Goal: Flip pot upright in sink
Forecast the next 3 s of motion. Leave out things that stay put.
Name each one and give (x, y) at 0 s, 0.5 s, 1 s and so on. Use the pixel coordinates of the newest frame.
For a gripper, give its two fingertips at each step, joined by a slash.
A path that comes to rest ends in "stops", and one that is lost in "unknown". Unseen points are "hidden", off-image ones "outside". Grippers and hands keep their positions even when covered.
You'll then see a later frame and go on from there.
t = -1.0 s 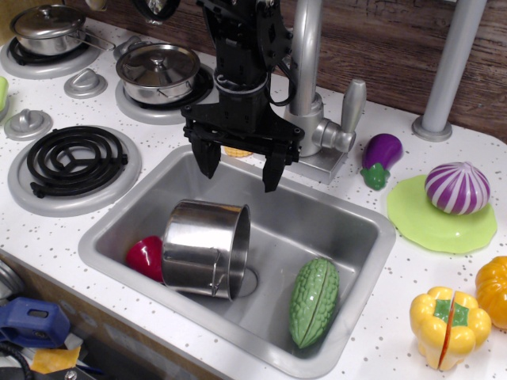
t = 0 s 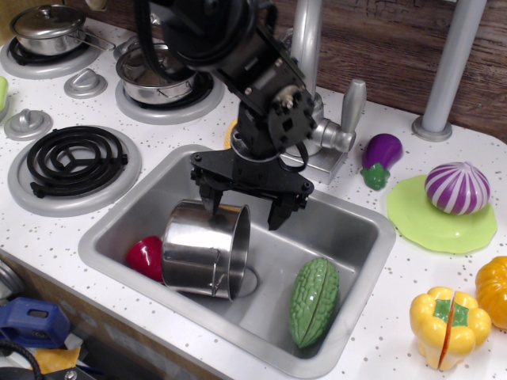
steel pot: (206, 249) (206, 249) (206, 249) (199, 244) (197, 243) (215, 261) (245, 265)
black robot gripper: (212, 215)/(273, 229) (207, 220)/(264, 244) (196, 219)/(248, 251) (186, 206)/(225, 228) (178, 199)/(211, 215) (202, 213)/(222, 219) (215, 219)/(226, 222)

